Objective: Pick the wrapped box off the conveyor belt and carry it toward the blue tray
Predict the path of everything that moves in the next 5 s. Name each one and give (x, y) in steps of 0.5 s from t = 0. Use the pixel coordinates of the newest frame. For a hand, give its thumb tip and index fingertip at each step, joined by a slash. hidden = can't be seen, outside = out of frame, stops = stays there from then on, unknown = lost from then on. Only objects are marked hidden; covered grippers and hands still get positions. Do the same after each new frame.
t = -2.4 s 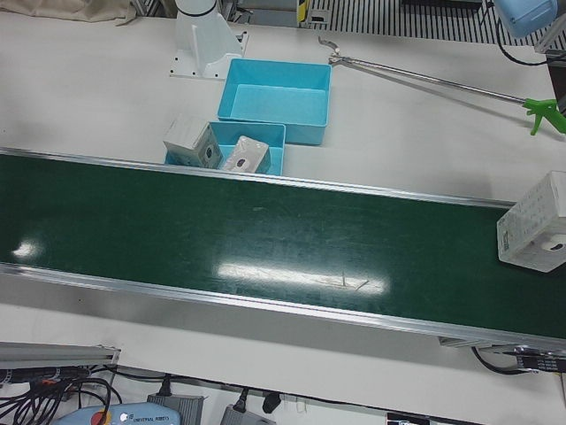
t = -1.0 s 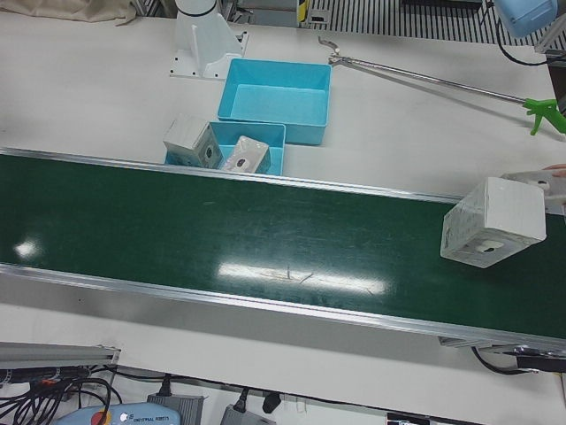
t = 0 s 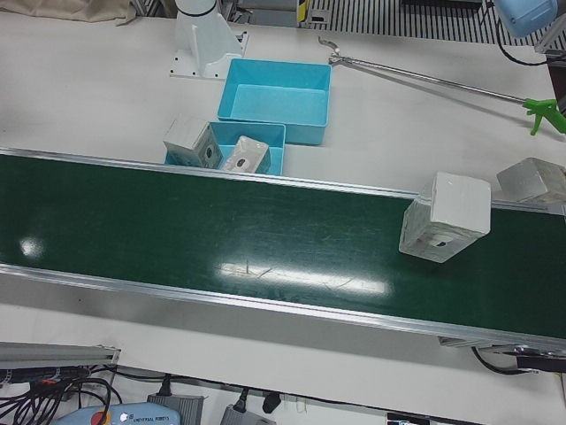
large white wrapped box: (446, 217) (425, 214) (404, 212) (384, 209) (360, 207) (336, 204) (313, 202) (291, 199) (270, 197) (248, 195) (227, 192)
small plastic-wrapped box: (533, 183) (542, 184) (551, 184) (559, 185) (531, 178) (539, 174) (553, 172) hidden hidden hidden hidden
human hand on the right: outside outside outside (563, 173)/(530, 186) (561, 167)/(543, 184) (560, 159)/(525, 172) (559, 154)/(508, 164) outside outside outside outside

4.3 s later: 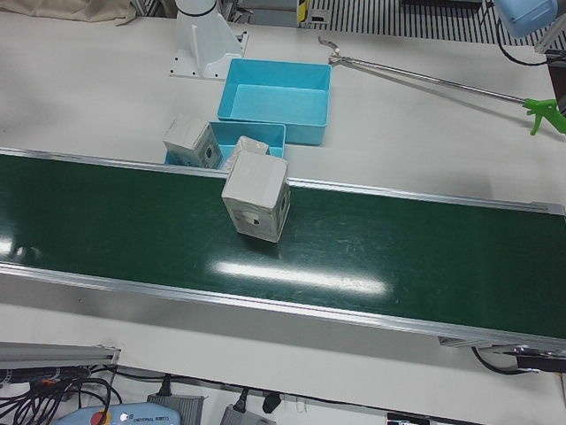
large white wrapped box: (256, 196) (235, 193) (214, 190) (193, 188) (173, 186) (153, 184) (134, 182) (114, 180) (94, 177) (75, 175) (71, 160)
left white and black robot hand: outside outside (34, 105)/(6, 184) (43, 108)/(16, 191) (46, 113)/(19, 193) (47, 120)/(19, 194) (48, 126)/(19, 194) (47, 115)/(12, 207) (64, 118)/(27, 217) (90, 134)/(58, 219) (87, 129)/(72, 197)

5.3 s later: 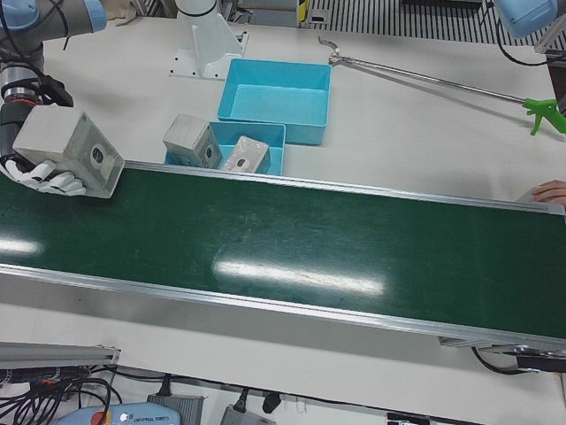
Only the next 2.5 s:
large white wrapped box: (69, 151) (110, 131) (152, 111) (187, 108) (217, 120) (248, 131)
left white and black robot hand: (85, 125)/(80, 183) (124, 108)/(116, 160) (164, 91)/(152, 137) (181, 79)/(166, 132) (178, 71)/(160, 141) (175, 63)/(154, 151)

